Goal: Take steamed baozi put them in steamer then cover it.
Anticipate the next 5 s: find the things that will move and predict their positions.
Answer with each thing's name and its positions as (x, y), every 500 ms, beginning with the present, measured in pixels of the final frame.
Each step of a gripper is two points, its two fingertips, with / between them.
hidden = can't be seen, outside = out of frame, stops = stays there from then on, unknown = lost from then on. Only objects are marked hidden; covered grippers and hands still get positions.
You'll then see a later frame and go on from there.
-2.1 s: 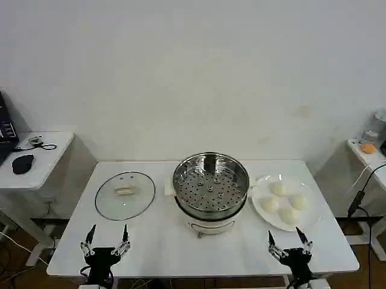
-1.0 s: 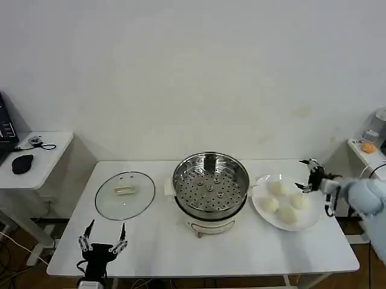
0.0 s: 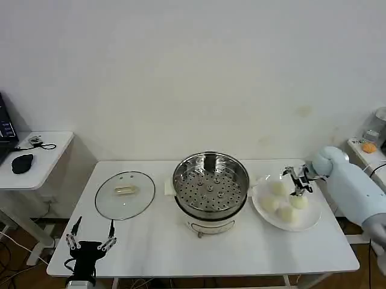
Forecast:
white baozi: (278, 188) (278, 188) (279, 184) (274, 164) (244, 145) (212, 154) (206, 169) (203, 170) stops
robot's left gripper: (86, 214)/(113, 217) (84, 216)/(111, 218) (83, 216)/(111, 218) (86, 215)/(114, 217) (82, 212)/(110, 214) (75, 213)/(104, 214) (73, 213)/(102, 214) (72, 212)/(101, 213) (73, 213)/(102, 213) (81, 206)/(111, 208) (85, 204)/(113, 207)
robot's right gripper: (286, 197)/(280, 181) (280, 196)/(276, 185) (283, 189)/(278, 178) (270, 160)/(266, 147) (227, 149)/(220, 136) (213, 174)/(202, 164) (214, 176)/(202, 169) (211, 177)/(195, 170) (216, 170)/(199, 161) (255, 161)/(242, 145) (287, 195)/(279, 176)

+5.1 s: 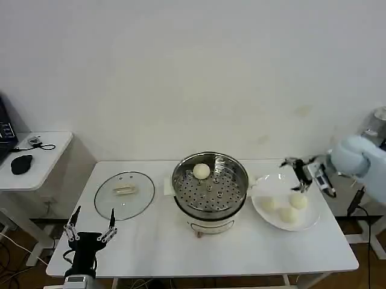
white baozi: (270, 204) (270, 204) (270, 204) (270, 204) (272, 186) (244, 174) (209, 163) (196, 179) (188, 189) stops
robot's right gripper: (287, 201)/(280, 182) (276, 212)/(270, 195) (270, 214)/(265, 198) (271, 211)/(266, 199) (270, 187)/(267, 174) (238, 165)/(235, 150) (199, 179)/(197, 164) (185, 198)/(184, 183) (189, 197)/(188, 178) (232, 177)/(228, 157) (282, 196)/(276, 176)

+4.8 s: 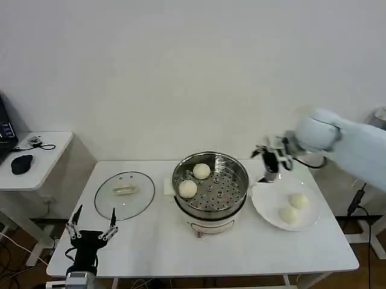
white baozi: (289, 215) (289, 215) (289, 215) (289, 214) (289, 214) (290, 197) (269, 184) (233, 173) (216, 180) (212, 199) (212, 201)
robot's left gripper: (87, 204)/(115, 206) (88, 207)/(115, 209) (84, 209)/(112, 212) (83, 209)/(111, 211) (84, 209)/(111, 211) (84, 208)/(112, 210) (80, 208)/(108, 210) (70, 209)/(100, 210) (66, 210)/(96, 210) stops
robot's right gripper: (268, 187)/(263, 166) (295, 213)/(289, 194) (296, 221)/(290, 202) (289, 224)/(284, 206) (290, 221)/(286, 207) (293, 207)/(289, 192) (266, 170)/(261, 155) (227, 173)/(218, 159) (218, 197)/(205, 186) (219, 209)/(204, 200) (223, 210)/(205, 199)

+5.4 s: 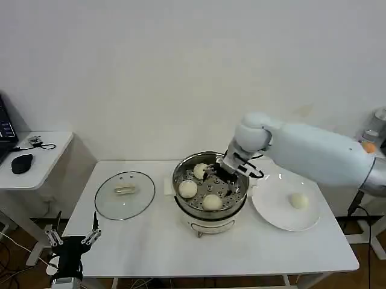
white baozi: (299, 201) (299, 201) (299, 201) (299, 201) (299, 201) (299, 200) (300, 193) (283, 172) (261, 166) (240, 171) (224, 175)
robot's left gripper: (66, 209)/(96, 209) (73, 206)/(102, 207) (80, 205)/(108, 207) (78, 207)/(106, 209) (76, 207)/(103, 209) (75, 208)/(102, 210) (74, 205)/(102, 207) (75, 203)/(101, 203) (80, 202)/(104, 200) (78, 201)/(102, 199) (76, 201)/(100, 199)
robot's right gripper: (221, 196)/(204, 181) (259, 178)/(249, 159) (301, 198)/(295, 178) (309, 207)/(305, 189) (298, 210)/(295, 193) (298, 209)/(295, 195) (300, 201)/(297, 188) (283, 175)/(281, 160) (244, 177)/(242, 161) (223, 184)/(221, 168) (223, 186)/(220, 171)

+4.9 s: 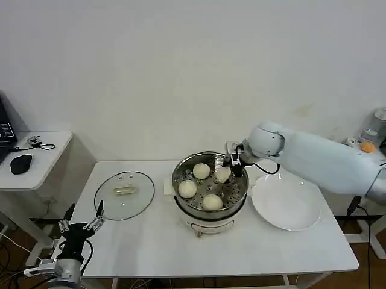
white baozi: (224, 175) (224, 179) (224, 182) stops
glass lid with cream handle: (125, 196) (125, 196) (125, 196) (125, 196) (125, 196) (125, 196) (125, 196) (125, 196) (125, 196) (124, 194) (116, 191)
robot's left gripper: (76, 201)/(100, 199) (76, 202)/(100, 199) (72, 203)/(96, 200) (79, 203)/(103, 201) (90, 203)/(114, 208) (105, 191)/(117, 204) (121, 181)/(127, 194) (122, 175)/(126, 188) (124, 178)/(124, 178) (125, 180)/(125, 180) (118, 176)/(118, 176)
robot's right gripper: (223, 185)/(220, 170) (223, 190)/(220, 171) (220, 182)/(219, 163) (216, 159)/(225, 139) (269, 141)/(291, 131) (332, 172)/(360, 170) (354, 190)/(385, 191) (360, 200)/outside (361, 205)/outside (360, 204)/outside (352, 202)/(382, 202)

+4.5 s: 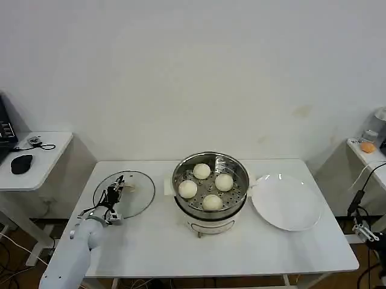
glass lid with cream handle: (124, 194) (116, 191) (101, 175) (142, 166) (181, 172) (208, 178) (209, 180) stops
robot's left gripper: (125, 180)/(125, 180) (118, 176)/(118, 176) (103, 158)/(103, 158) (142, 148)/(142, 148) (183, 151)/(183, 151) (210, 157)/(210, 157) (217, 159)/(217, 159) (215, 161)/(215, 161) (215, 162)/(215, 162) (216, 153)/(216, 169) (215, 156)/(216, 172)
robot's right gripper: (360, 204)/outside (352, 202)/(382, 202) (334, 203)/(362, 202) (317, 206)/(343, 203) (308, 208)/(333, 206) (302, 212)/(327, 209) (297, 215)/(321, 212) (296, 217)/(319, 213) (293, 218)/(317, 214) (292, 218)/(315, 215) (290, 220)/(314, 217)

